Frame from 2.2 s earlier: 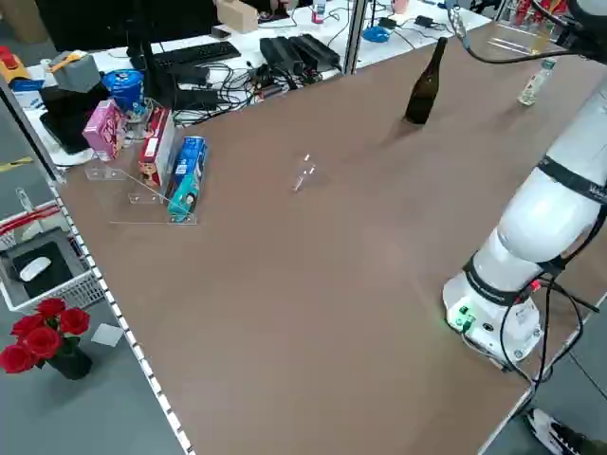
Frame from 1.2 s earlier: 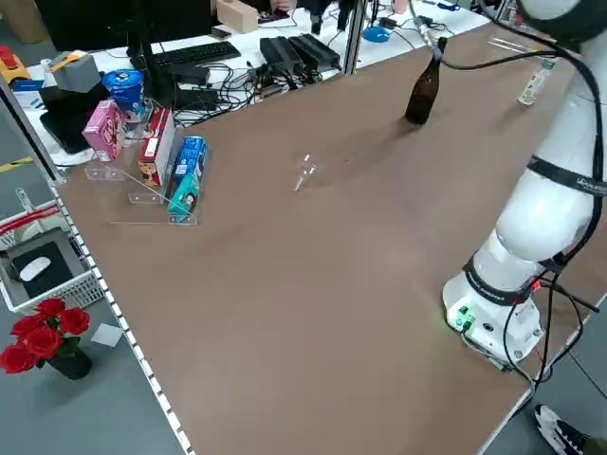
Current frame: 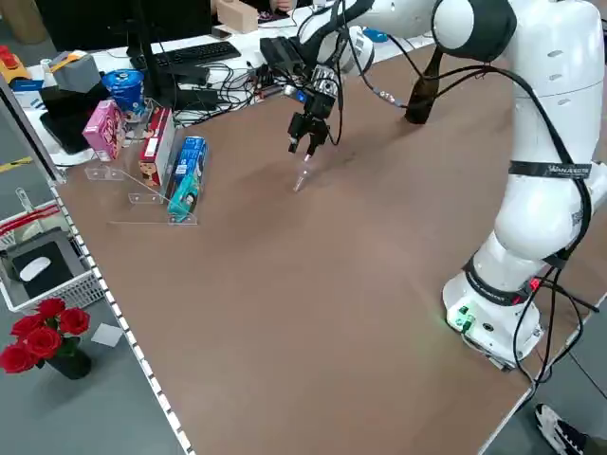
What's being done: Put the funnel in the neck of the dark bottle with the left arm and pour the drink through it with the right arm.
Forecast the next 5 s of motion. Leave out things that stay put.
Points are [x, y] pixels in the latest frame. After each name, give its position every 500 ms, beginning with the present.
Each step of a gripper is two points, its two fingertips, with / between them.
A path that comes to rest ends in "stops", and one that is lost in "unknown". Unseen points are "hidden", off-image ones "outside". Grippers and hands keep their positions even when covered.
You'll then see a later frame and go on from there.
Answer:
clear plastic funnel: [305, 171] [319, 137] [333, 104] [372, 52] [413, 13] [434, 13] [454, 13] [451, 18] stops
left gripper: [291, 152]/[309, 155] [304, 125]/[318, 126] [317, 99]/[327, 97] [353, 54]/[360, 51] [393, 18]/[400, 16] [416, 14]/[423, 12] [439, 10]/[446, 9] [437, 16]/[443, 14] [433, 20]/[442, 17] [429, 22]/[444, 16] [411, 24]/[423, 18]

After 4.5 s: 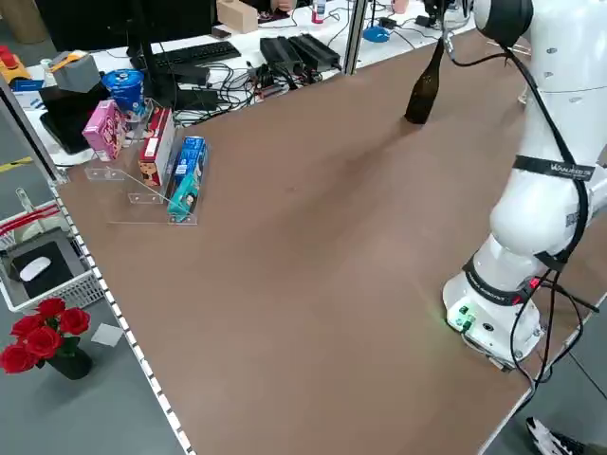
left gripper: [429, 22]/[444, 16] [411, 24]/[423, 18] [393, 26]/[402, 19] [411, 35]/[421, 32] [428, 44]/[440, 46] [440, 50]/[453, 55] [444, 51]/[456, 56] [447, 53]/[459, 58] stops
right gripper: outside outside outside outside outside outside outside outside [533, 68]/[547, 75] [529, 54]/[543, 61] [522, 40]/[535, 47]

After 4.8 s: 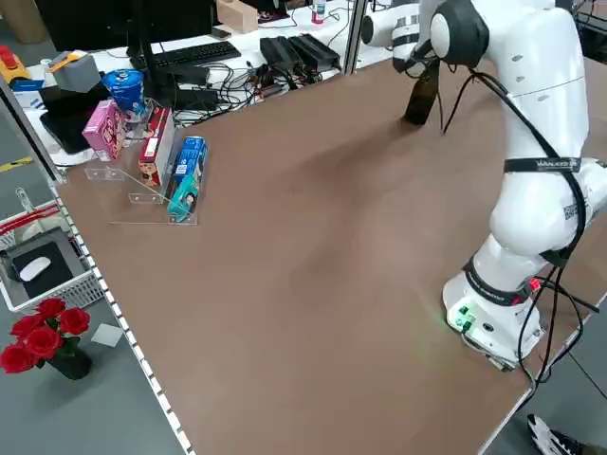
right gripper: [526, 45]/[541, 52] [515, 32]/[527, 39] [503, 19]/[514, 27] [497, 14]/[507, 22] [494, 10]/[503, 20] stops

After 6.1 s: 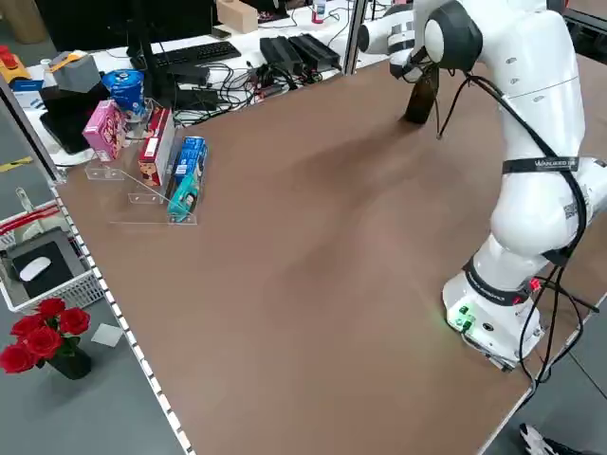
left gripper: [445, 59]/[456, 64] [438, 59]/[450, 64] [399, 72]/[418, 65] [366, 70]/[388, 58] [341, 46]/[359, 41] [317, 23]/[330, 24] outside outside outside outside outside
right gripper: [491, 8]/[501, 17] [493, 9]/[503, 19] [507, 18]/[519, 26] [519, 29]/[533, 36] [528, 44]/[542, 51] [537, 60]/[551, 66] [535, 65]/[550, 72] [534, 71]/[549, 78] [531, 73]/[546, 81] [528, 73]/[544, 81] [524, 74]/[542, 82]

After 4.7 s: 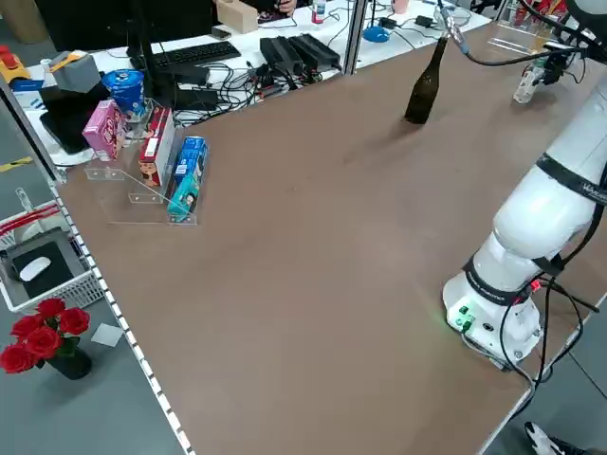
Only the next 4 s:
right gripper: [526, 73]/[543, 81] [523, 75]/[542, 83] [519, 77]/[541, 85] [524, 70]/[547, 77] [535, 56]/[556, 64] [544, 45]/[565, 54] [548, 44]/[569, 52] [552, 43]/[572, 51] [556, 42]/[575, 49]

